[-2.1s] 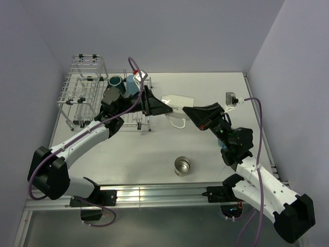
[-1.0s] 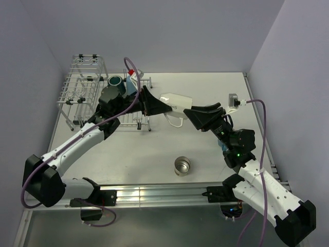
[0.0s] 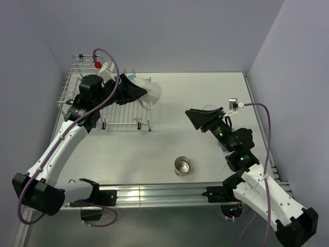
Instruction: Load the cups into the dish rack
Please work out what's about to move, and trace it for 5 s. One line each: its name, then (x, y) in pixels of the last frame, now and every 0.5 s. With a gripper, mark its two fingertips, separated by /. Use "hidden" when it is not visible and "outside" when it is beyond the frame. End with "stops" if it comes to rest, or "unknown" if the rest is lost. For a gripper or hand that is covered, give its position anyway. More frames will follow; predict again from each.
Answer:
white mug: (147, 91) (137, 94) (134, 98) (134, 99) hidden hidden hidden hidden (137, 99) stops
robot's left gripper: (136, 94)/(146, 91) (125, 94)/(138, 90) (124, 98)/(138, 95) (124, 97)/(138, 95) (128, 94)/(141, 92) (129, 97)/(142, 95) (129, 100)/(143, 97) (126, 96)/(143, 92) (119, 79)/(139, 74) stops
robot's right gripper: (187, 110)/(190, 109) (186, 113)/(191, 112) (186, 113)/(190, 112) (186, 114)/(191, 113) (186, 115)/(192, 114) (189, 115)/(195, 114) (189, 117)/(195, 116) (190, 119)/(196, 118) (176, 138)/(184, 136) (173, 164)/(181, 161) (174, 167)/(181, 165)

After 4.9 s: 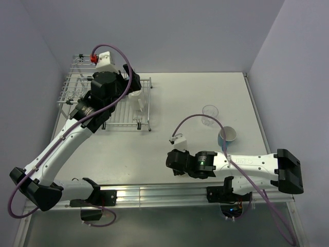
cream and brown steel cup: hidden hidden (191, 121) (175, 113) (174, 108) (175, 104) (174, 104) (174, 105) (161, 93) hidden hidden
robot's left gripper: (118, 81)/(138, 76) (120, 83)/(140, 79) (142, 93)/(155, 91) (160, 103)/(168, 101) (167, 103)/(172, 102) (168, 107)/(172, 105) (169, 106)/(171, 104) (169, 108)/(172, 106) (151, 93)/(157, 91) (112, 90)/(127, 86) (103, 90)/(117, 86)
robot's right gripper: (173, 167)/(181, 164) (179, 162)/(179, 162) (191, 119)/(191, 119) (178, 110)/(178, 110) (177, 107)/(177, 107) (180, 100)/(180, 100) (179, 101)/(179, 101) (180, 103)/(181, 102) (186, 106)/(189, 107) (188, 115)/(193, 116) (188, 119)/(194, 120)

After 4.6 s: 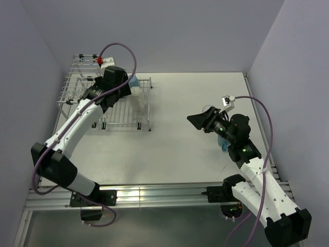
cream and brown steel cup: hidden (114, 94) (115, 95) (116, 97) (117, 99) (117, 100) (117, 100) (117, 100) (117, 100) (117, 100) hidden
clear glass tumbler: (210, 115) (210, 115) (210, 115) (210, 115) (210, 115) (210, 115) (210, 115) (210, 115) (210, 115) (208, 115) (196, 113)
robot's left gripper: (109, 93)/(124, 89) (102, 92)/(116, 88) (107, 95)/(121, 92) (109, 99)/(122, 97) (110, 100)/(123, 98) (109, 102)/(124, 100) (107, 100)/(123, 97) (107, 82)/(126, 79) (104, 87)/(124, 84) (107, 92)/(126, 89) (123, 98)/(141, 96)
robot's right gripper: (188, 117)/(194, 118) (188, 120)/(194, 121) (188, 121)/(194, 122) (187, 122)/(193, 123) (187, 122)/(193, 123) (186, 123)/(192, 124) (187, 122)/(193, 122) (199, 105)/(209, 108) (201, 109)/(210, 110) (203, 112)/(204, 112) (193, 106)/(193, 106)

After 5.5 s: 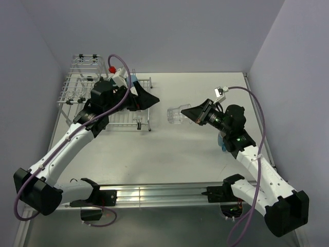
clear glass tumbler: (179, 115) (175, 109) (175, 106) (174, 105) (173, 107) (172, 107) (164, 103) (129, 78) hidden (117, 110) (117, 110)
robot's left gripper: (146, 100)/(158, 99) (158, 103)/(166, 102) (166, 105)/(171, 106) (169, 107)/(173, 108) (171, 108)/(174, 108) (171, 108)/(174, 108) (164, 105)/(168, 106) (114, 86)/(128, 82) (110, 108)/(125, 106) (110, 110)/(125, 109) (109, 112)/(123, 111)
robot's right gripper: (182, 111)/(182, 111) (181, 106)/(181, 106) (182, 104)/(182, 104) (182, 102)/(182, 102) (179, 104)/(179, 104) (179, 105)/(179, 105) (182, 106)/(182, 105) (192, 107)/(196, 108) (193, 112)/(198, 114) (193, 116)/(199, 117) (193, 118)/(199, 119)

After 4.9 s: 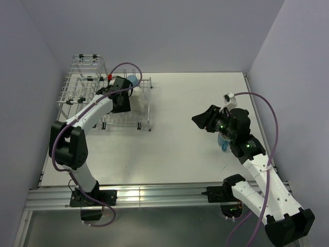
blue mug with red flower: (226, 137) (226, 137) (226, 137) (226, 137) (226, 137) (225, 138) (210, 134) (181, 113) (176, 113) (172, 112) (170, 110)
robot's left gripper: (109, 112)/(123, 111) (109, 113)/(123, 112) (107, 113)/(124, 111) (111, 101)/(130, 98) (108, 93)/(129, 90) (107, 94)/(128, 91) (117, 96)/(136, 94) (146, 106)/(159, 106) (158, 105)/(164, 107) (162, 105)/(165, 107) (165, 106)/(167, 109)
robot's right gripper: (193, 117)/(199, 119) (193, 119)/(199, 120) (194, 119)/(201, 120) (211, 121)/(219, 124) (218, 129)/(227, 132) (218, 134)/(222, 136) (203, 128)/(204, 128) (183, 106)/(183, 107) (182, 107)/(182, 107) (180, 106)/(180, 106) (176, 106)/(176, 106)

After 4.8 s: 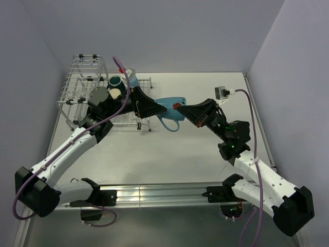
blue mug with red flower: (170, 111) (169, 110) (167, 109) (150, 96) (126, 95) (121, 103) (125, 104) (127, 105) (129, 109) stops
robot's left gripper: (164, 106)/(166, 109) (165, 106)/(167, 108) (166, 109)/(168, 110) (142, 93)/(147, 93) (114, 96)/(127, 93) (111, 102)/(125, 100) (116, 102)/(131, 101) (117, 104)/(131, 104) (120, 107)/(134, 108) stops
robot's right gripper: (177, 106)/(177, 106) (175, 105)/(175, 105) (178, 104)/(177, 103) (186, 106)/(187, 106) (190, 113)/(195, 114) stops

